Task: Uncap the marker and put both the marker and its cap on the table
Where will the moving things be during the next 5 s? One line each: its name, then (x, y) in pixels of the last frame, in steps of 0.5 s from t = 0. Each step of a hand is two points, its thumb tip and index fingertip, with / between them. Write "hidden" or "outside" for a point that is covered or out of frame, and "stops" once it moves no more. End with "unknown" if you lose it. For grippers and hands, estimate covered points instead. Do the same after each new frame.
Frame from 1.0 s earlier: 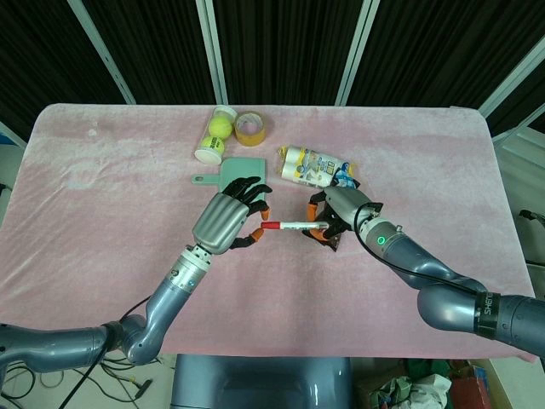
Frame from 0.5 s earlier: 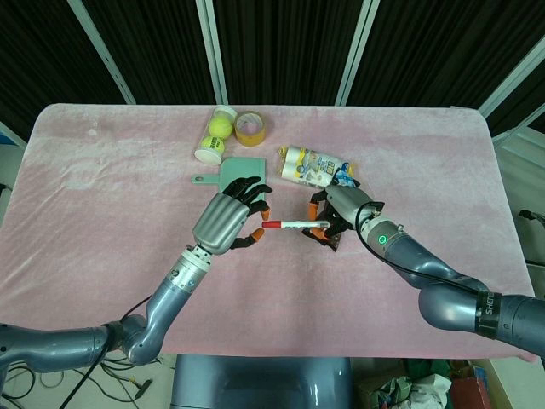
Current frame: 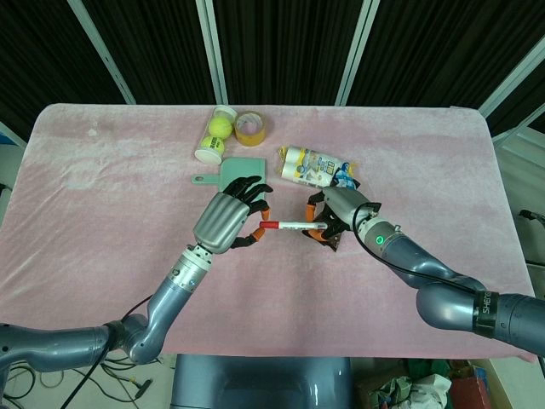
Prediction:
white marker pen: (299, 225) (300, 226) (301, 226) (302, 227) (310, 226) (324, 224) (332, 236) (315, 250) (311, 248) (305, 245) (299, 249)
red marker cap: (269, 225) (270, 226) (271, 226) (270, 225) (261, 223) (246, 216) (192, 223) (186, 238) (187, 233) stops
left robot hand: (263, 228)/(265, 219) (266, 230)/(268, 221) (268, 229)/(271, 222) (267, 227)/(269, 221) (257, 225)/(260, 218) (243, 219)/(245, 211) (189, 227)/(190, 219) (183, 241)/(184, 233) (182, 239)/(185, 207) (171, 229)/(173, 182) (152, 221)/(153, 170)
right robot hand: (309, 230)/(310, 221) (310, 231)/(311, 221) (311, 231)/(312, 222) (312, 232)/(313, 222) (321, 231)/(321, 222) (336, 229)/(336, 221) (343, 241)/(341, 233) (327, 255)/(326, 246) (322, 253)/(322, 245) (315, 251)/(316, 243) (308, 254)/(308, 243)

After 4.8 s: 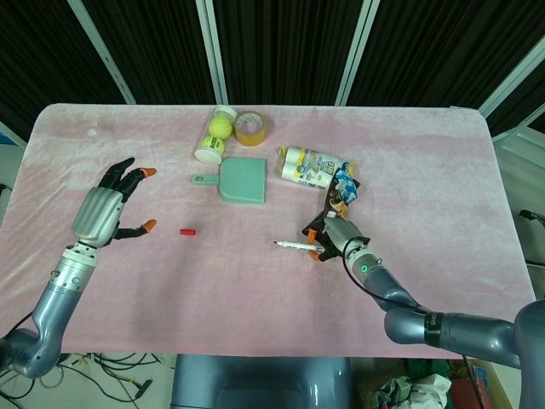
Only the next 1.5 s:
white marker pen: (300, 245) (297, 254) stops
left robot hand: (155, 222)/(156, 171) (148, 219)/(149, 168) (134, 224)/(134, 173) (92, 256)/(87, 204)
right robot hand: (309, 251)/(310, 243) (307, 257)/(305, 244) (316, 254)/(314, 222) (388, 247)/(390, 195)

